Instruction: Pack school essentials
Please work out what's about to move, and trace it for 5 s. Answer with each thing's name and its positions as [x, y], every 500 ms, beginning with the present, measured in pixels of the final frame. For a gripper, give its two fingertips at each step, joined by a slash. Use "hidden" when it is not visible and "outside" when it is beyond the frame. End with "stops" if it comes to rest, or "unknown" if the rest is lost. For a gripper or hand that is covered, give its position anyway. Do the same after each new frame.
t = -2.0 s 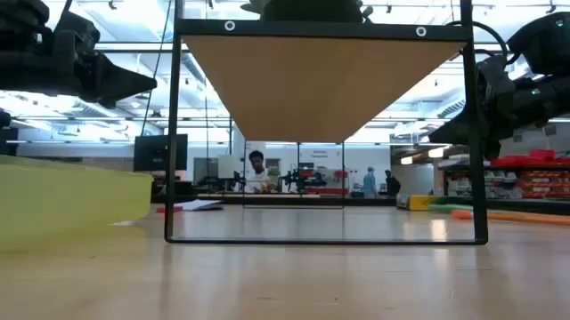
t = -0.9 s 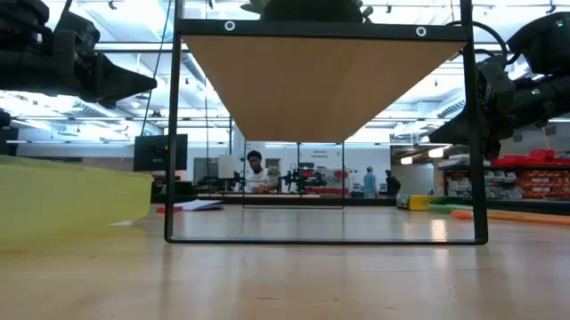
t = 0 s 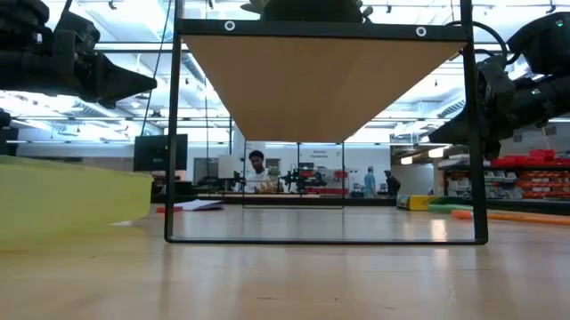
robot's left gripper: [156, 86]/[156, 84] [156, 81]/[156, 79] [156, 71]/[156, 67] [157, 72]/[156, 69] [138, 117]/[142, 108] [110, 164]/[121, 158] [104, 178]/[115, 177] [141, 177]/[151, 174] [149, 174]/[158, 172] [177, 163]/[186, 160] [169, 184]/[196, 181]

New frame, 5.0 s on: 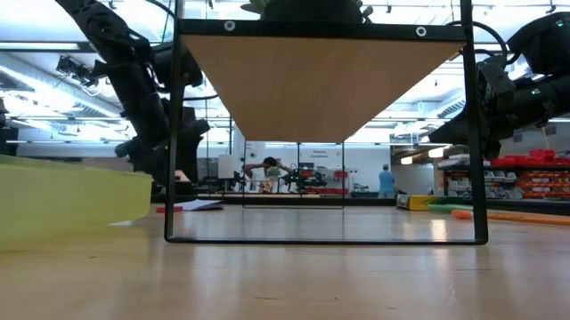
white notepad: [196, 205] [196, 205] [196, 205] [196, 206] [194, 207] [191, 206] [186, 203] [179, 194] [170, 183] [159, 172] [149, 174]
red stationery item: [169, 210] [169, 210] [169, 210] [169, 210] [169, 210] [166, 209] [162, 209] stops
robot's left gripper: [169, 184]/[196, 181] [184, 189]/[212, 188] [190, 197]/[219, 194] [190, 203]/[219, 201] [192, 207]/[218, 209] [190, 209]/[211, 213] [194, 207]/[212, 210] [191, 201]/[207, 204] [180, 176]/[195, 176] [166, 170]/[179, 167] [168, 170]/[177, 167]

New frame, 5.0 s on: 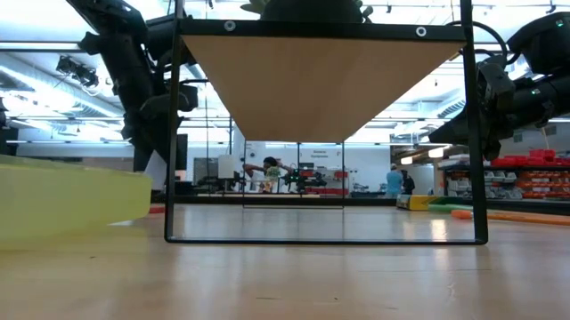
white notepad: [149, 174] [142, 170] [115, 156] [78, 117] [75, 158] [78, 157] [74, 151] [63, 153] [54, 159] hidden hidden
robot's left gripper: [168, 170]/[177, 167] [163, 173]/[171, 166] [134, 162]/[136, 147] [108, 124]/[95, 101] [86, 179]/[64, 166] [103, 181]/[65, 167] [107, 182]/[52, 160] [95, 174]/[21, 156] [86, 175]/[12, 157] [78, 166]/[3, 145] [62, 158]/outside

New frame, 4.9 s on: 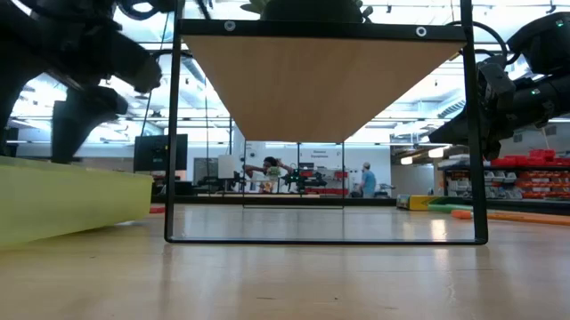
translucent purple ruler: hidden hidden hidden hidden hidden hidden hidden hidden hidden [102, 164] [72, 142]
robot's left gripper: [59, 163]/outside [85, 153]/[63, 144] [64, 189]/[90, 190] [87, 194]/[115, 194] [94, 204]/[116, 204] [89, 213]/[106, 213] [97, 213]/[100, 213] [96, 207]/[99, 207] [105, 197]/[109, 197] [107, 172]/[111, 170] [83, 150]/[88, 147]

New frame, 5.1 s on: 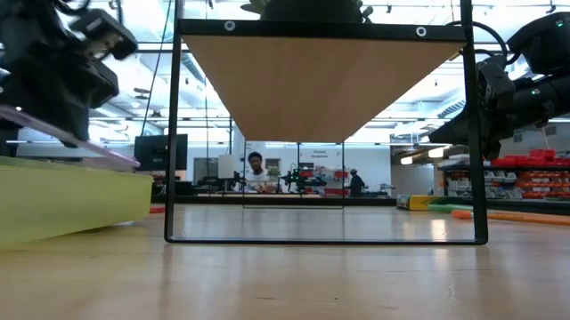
translucent purple ruler: [64, 136] [52, 113] [37, 152] hidden hidden hidden hidden hidden hidden hidden hidden
robot's left gripper: [74, 143]/[79, 140] [27, 105]/[33, 100] [8, 146]/[18, 143] [7, 193]/[18, 189] [26, 192]/[53, 183] [39, 158]/[95, 135] [62, 128]/[88, 118] [96, 169]/[117, 164] [131, 192]/[159, 188] [144, 212]/[171, 208] [138, 217]/[152, 216]

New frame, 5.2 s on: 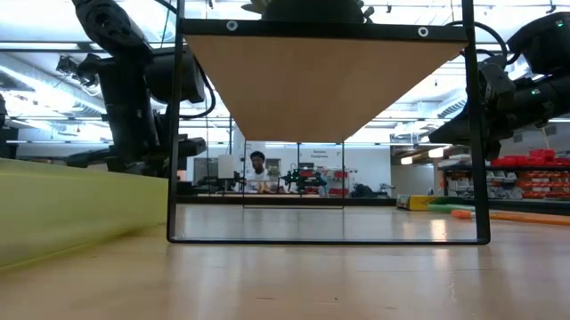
red stationery item: hidden hidden hidden [134, 155] [94, 152] [61, 161] [53, 167] hidden hidden hidden hidden
robot's left gripper: [141, 217]/[147, 216] [138, 205]/[145, 205] [138, 180]/[145, 177] [132, 154]/[138, 149] [85, 148]/[85, 142] [73, 155]/[66, 151] [77, 169]/[63, 167] [83, 166]/[60, 161] [115, 123]/[108, 116] [152, 79]/[152, 78] [158, 62]/[158, 62]
robot's right gripper: [430, 140]/[430, 140] [430, 140]/[430, 140] [430, 140]/[430, 140] [430, 140]/[430, 140] [430, 140]/[430, 140] [430, 140]/[430, 140] [430, 140]/[430, 140] [430, 140]/[430, 140] [430, 140]/[430, 140] [428, 135]/[428, 135] [422, 113]/[422, 113]

